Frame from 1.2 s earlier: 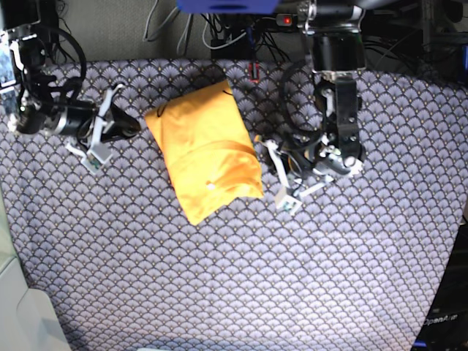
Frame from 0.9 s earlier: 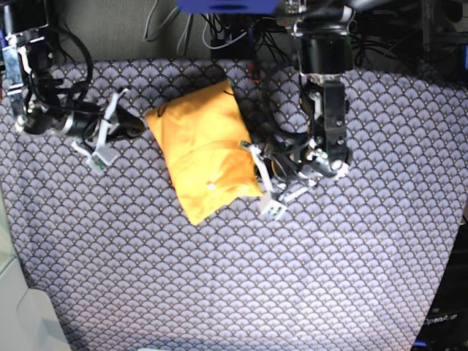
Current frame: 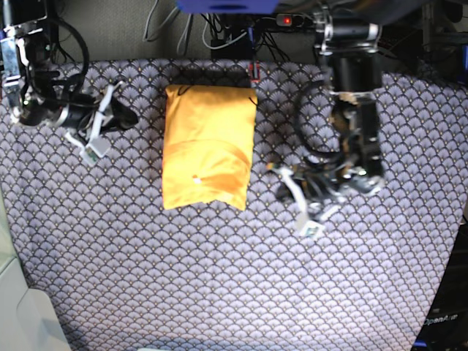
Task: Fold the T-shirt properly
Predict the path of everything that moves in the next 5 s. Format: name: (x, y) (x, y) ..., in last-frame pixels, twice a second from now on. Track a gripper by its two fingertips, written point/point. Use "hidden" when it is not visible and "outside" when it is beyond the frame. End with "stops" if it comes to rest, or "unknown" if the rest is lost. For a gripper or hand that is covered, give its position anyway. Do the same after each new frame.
robot's left gripper: (273, 195)/(273, 195) (370, 141)/(370, 141) (378, 130)/(378, 130) (379, 130)/(379, 130) (384, 121)/(384, 121) (393, 116)/(393, 116) (400, 112)/(400, 112) (399, 103)/(399, 103) (398, 95)/(397, 95) (397, 92)/(397, 92) (398, 88)/(398, 88)
robot's right gripper: (138, 121)/(136, 123) (170, 147)/(167, 151) (197, 119)/(195, 122) (197, 101)/(194, 104) (242, 96)/(240, 101) (246, 101)/(244, 105) (243, 102)/(241, 107) (242, 146)/(240, 150) (249, 163)/(247, 166) (251, 191)/(249, 194) (219, 193)/(216, 196)

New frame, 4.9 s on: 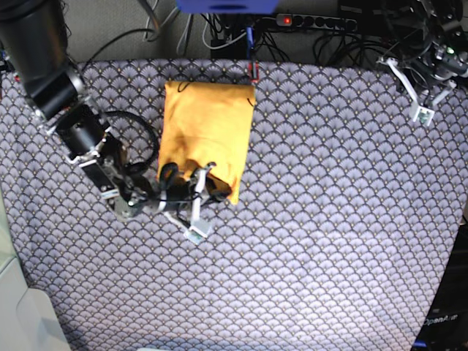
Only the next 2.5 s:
robot's left gripper: (397, 89)/(397, 89) (409, 86)/(409, 86) (441, 58)/(441, 58) (413, 37)/(413, 37) (372, 17)/(372, 17) (365, 18)/(365, 18)
robot's right gripper: (229, 190)/(227, 193) (237, 172)/(235, 176) (130, 143)/(128, 147) (52, 76)/(49, 78) (60, 26)/(56, 26) outside

